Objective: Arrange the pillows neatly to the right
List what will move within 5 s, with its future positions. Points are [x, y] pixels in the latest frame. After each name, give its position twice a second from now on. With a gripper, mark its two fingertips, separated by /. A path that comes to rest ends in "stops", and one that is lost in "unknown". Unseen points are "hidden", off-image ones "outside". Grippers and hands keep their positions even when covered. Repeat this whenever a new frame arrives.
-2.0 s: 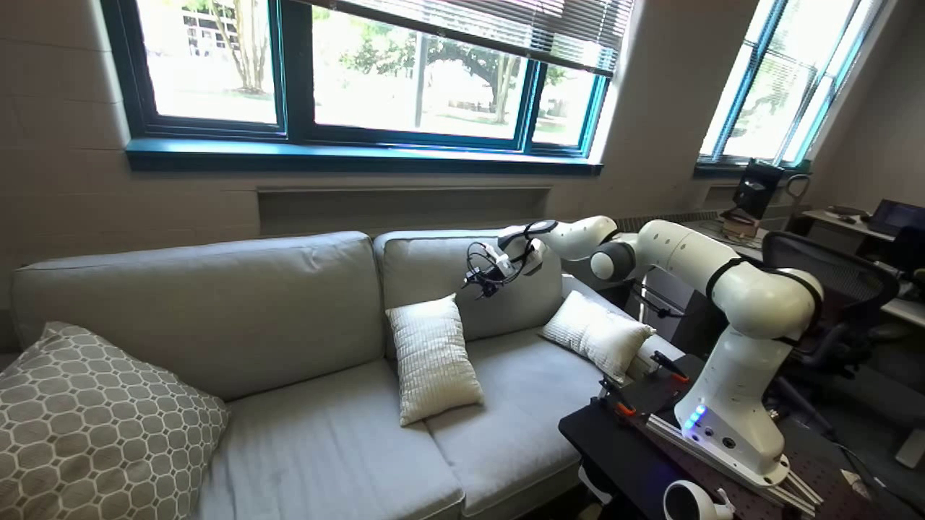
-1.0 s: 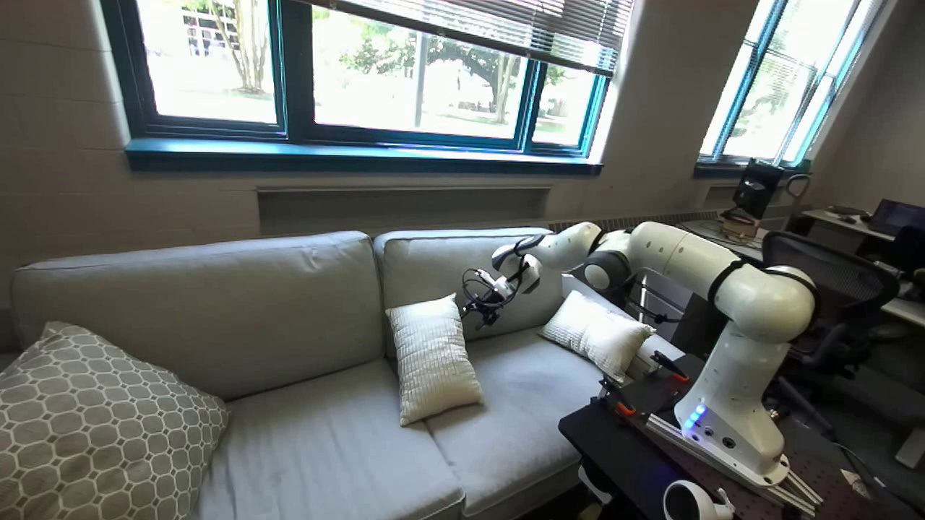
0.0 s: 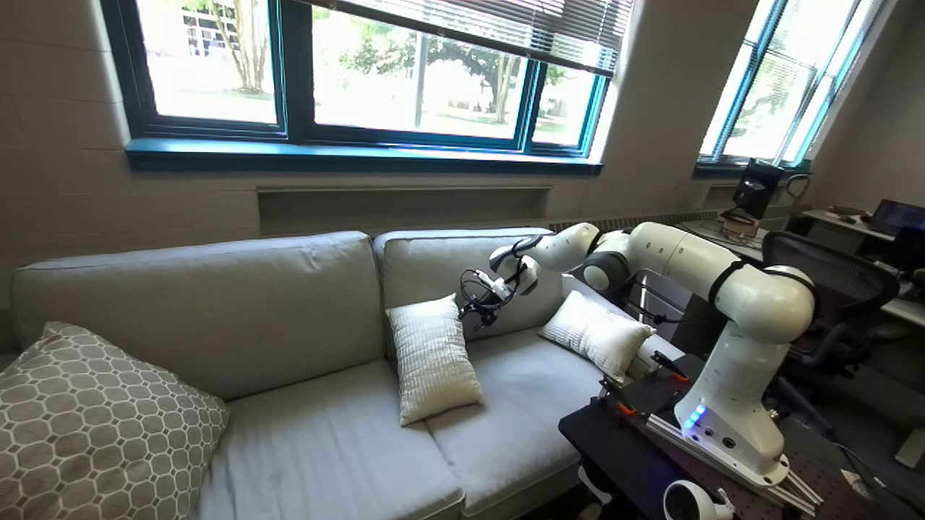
white ribbed pillow: [432, 358] [432, 358] [431, 359] [431, 360] [431, 359] [430, 357] [433, 354] [454, 354] [494, 358] [532, 361] [560, 360]
gripper: [460, 318]/[474, 329] [454, 321]/[468, 333] [441, 324]/[456, 335] [445, 328]/[453, 334] [448, 330]/[449, 332] [438, 322]/[439, 323] [438, 317]/[440, 317] [455, 309]/[456, 309] [493, 312]/[495, 312] [541, 323]/[543, 324] [575, 332]/[577, 332]

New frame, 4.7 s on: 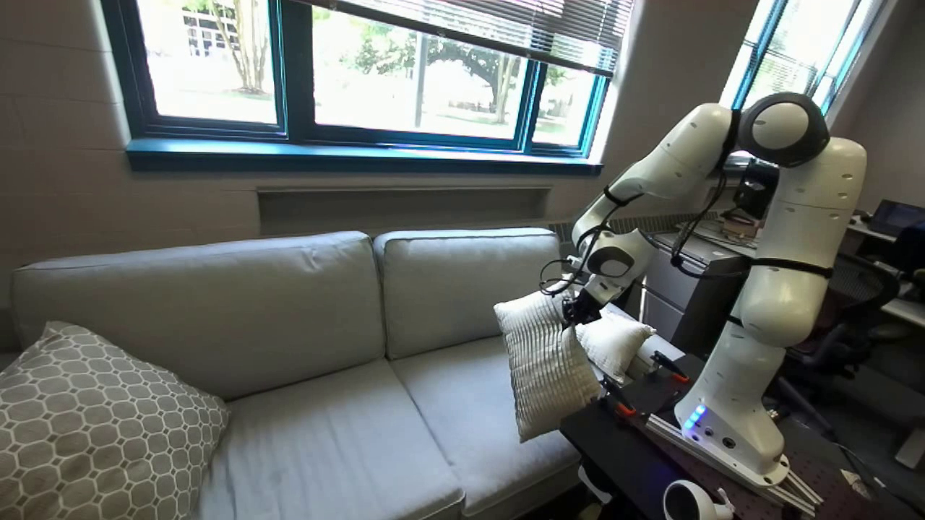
white ribbed pillow: [548, 363] [571, 357] [574, 332] [575, 308] [575, 317] [574, 327] [563, 333] [550, 334] stops
gripper: [563, 327]/[565, 327] [579, 327]/[580, 327] [582, 300]/[583, 300] [582, 273]/[584, 274] [581, 287]/[582, 287] [584, 300]/[585, 300] [607, 295]/[608, 296] [602, 296]/[604, 296] [582, 289]/[583, 289] [560, 282]/[566, 283] [547, 294]/[561, 294]

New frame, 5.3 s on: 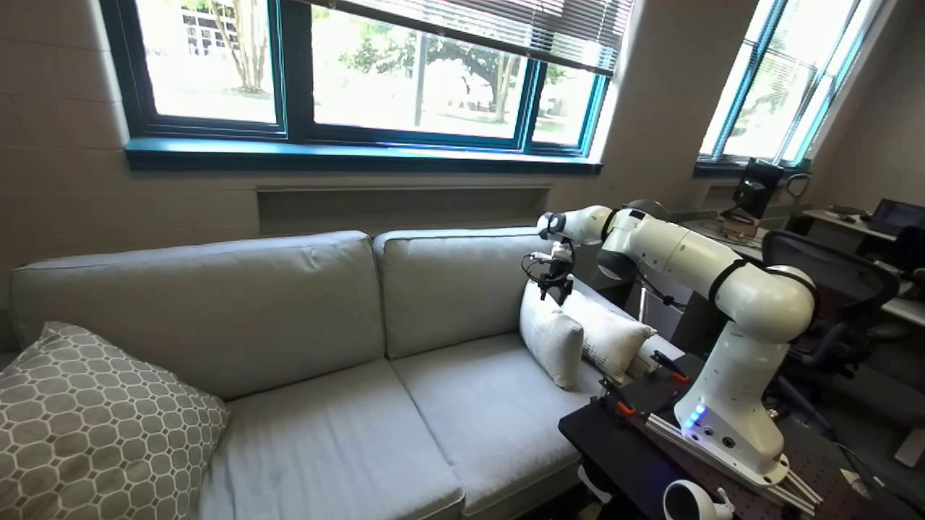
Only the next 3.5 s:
gripper: [544, 300]/[561, 303] [563, 313]/[582, 318] [573, 311]/[593, 317] [558, 286]/[577, 293] [547, 304]/[566, 312] [552, 320]/[572, 327] [577, 315]/[598, 320] [601, 306]/[623, 311]

